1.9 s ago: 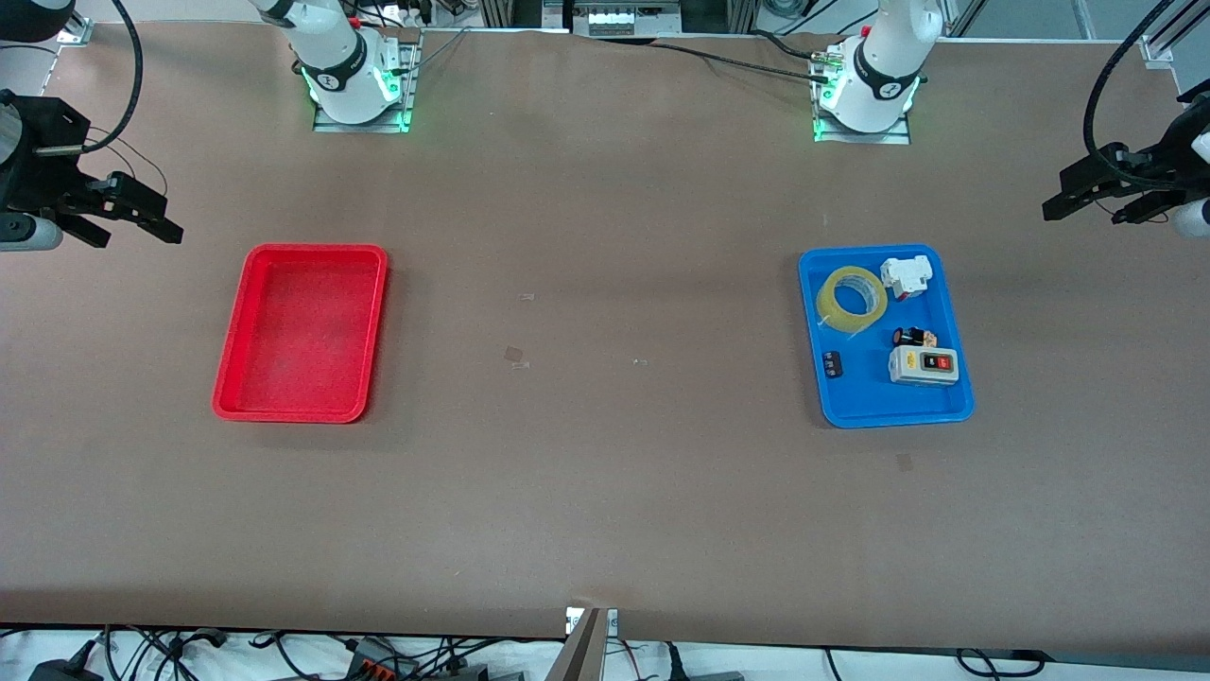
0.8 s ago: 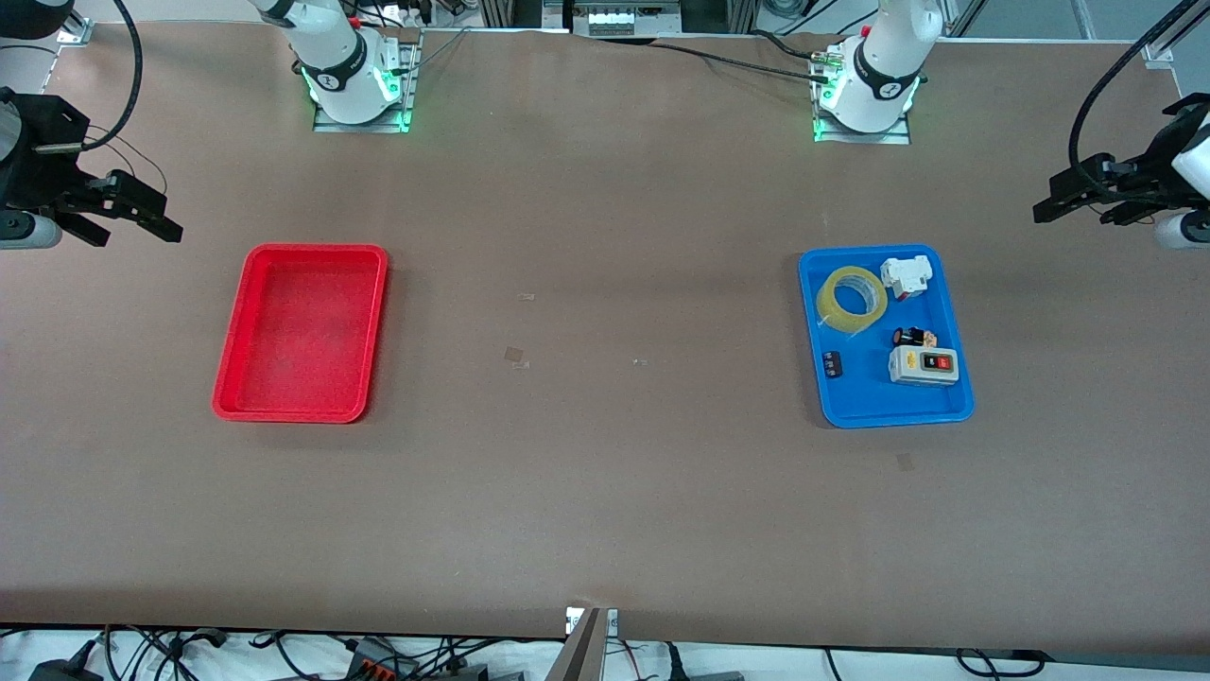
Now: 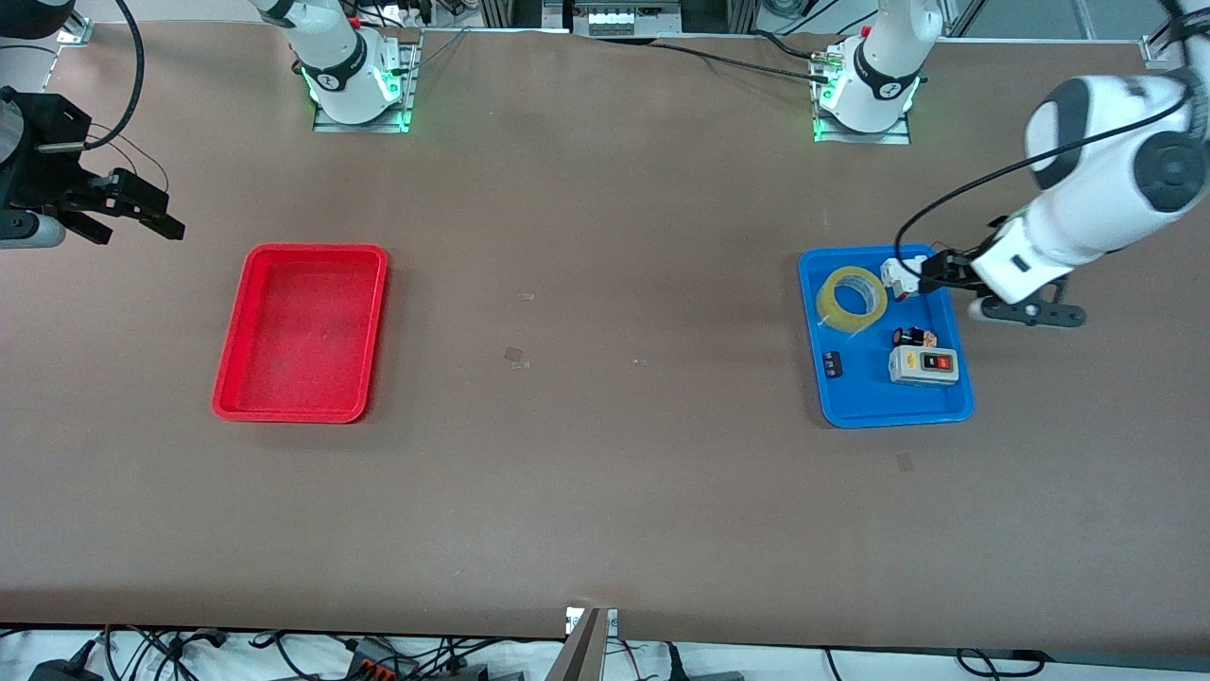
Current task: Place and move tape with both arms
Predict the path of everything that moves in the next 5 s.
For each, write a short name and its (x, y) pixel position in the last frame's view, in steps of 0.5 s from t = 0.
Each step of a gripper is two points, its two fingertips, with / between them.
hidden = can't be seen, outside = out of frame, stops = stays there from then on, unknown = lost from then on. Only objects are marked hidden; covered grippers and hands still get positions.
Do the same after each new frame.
yellow tape roll: (851, 299) (851, 299) (846, 302) (842, 306) (783, 308) (647, 311) (577, 313) (563, 314) stops
robot's left gripper: (925, 285)/(983, 292) (864, 295)/(913, 303) (851, 299)/(894, 307) (872, 304)/(883, 306) (820, 309)/(832, 309) (665, 304)/(676, 301) (582, 301)/(594, 296) (593, 321)/(639, 300) (747, 322)/(804, 301) (920, 263)/(984, 262) (1041, 220)/(1118, 233)
robot's right gripper: (98, 232)/(170, 229) (98, 231)/(170, 229) (99, 231)/(171, 229) (99, 231)/(171, 229) (101, 231)/(172, 228) (119, 230)/(187, 228) (152, 258)/(216, 253) (179, 273)/(241, 266) (332, 321)/(387, 308) (478, 325)/(530, 318) (515, 324)/(564, 318)

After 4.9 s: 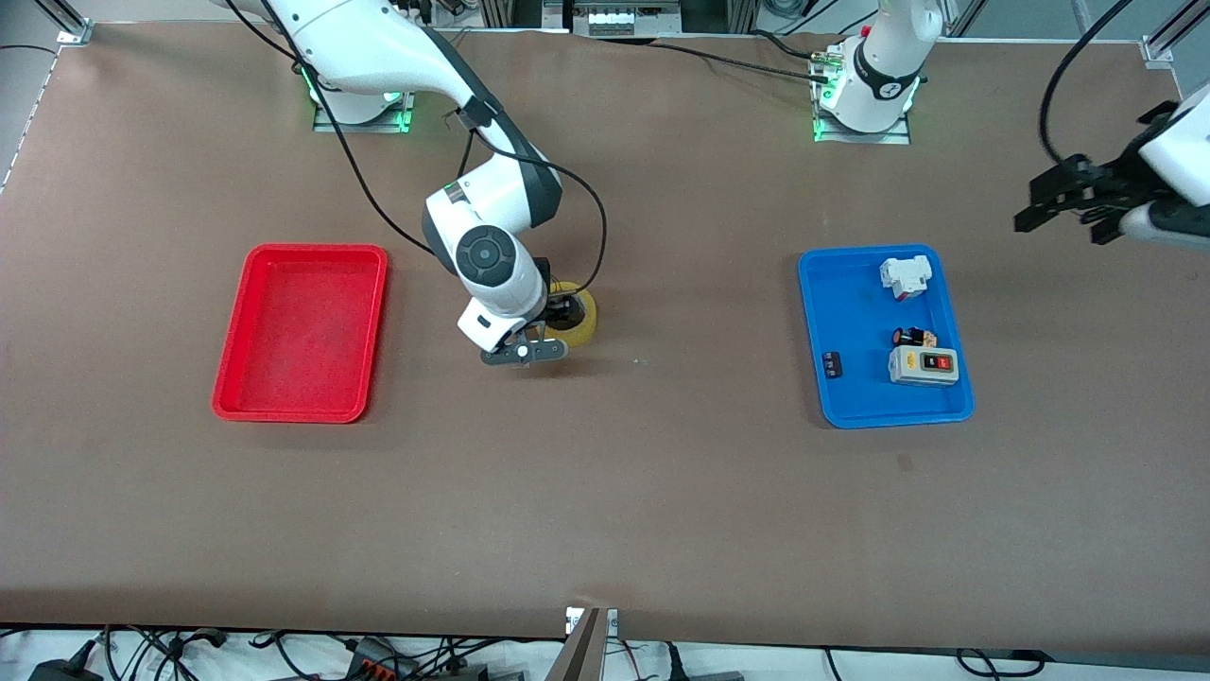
yellow tape roll: (563, 314) (563, 314) (503, 316) (394, 320) (285, 323) (299, 320) stops
robot's left gripper: (1029, 221)/(1104, 233) (1063, 221)/(1145, 231) (1054, 231)/(1134, 240) (1038, 231)/(1115, 242) stops
robot's right gripper: (513, 326)/(562, 320) (514, 321)/(560, 316) (528, 318)/(540, 317) (393, 335)/(407, 337) (243, 319)/(255, 320) (263, 315)/(275, 316) (248, 320)/(281, 324) (119, 313)/(187, 319) (91, 312)/(164, 318) (64, 324)/(136, 328) (95, 290)/(163, 291)

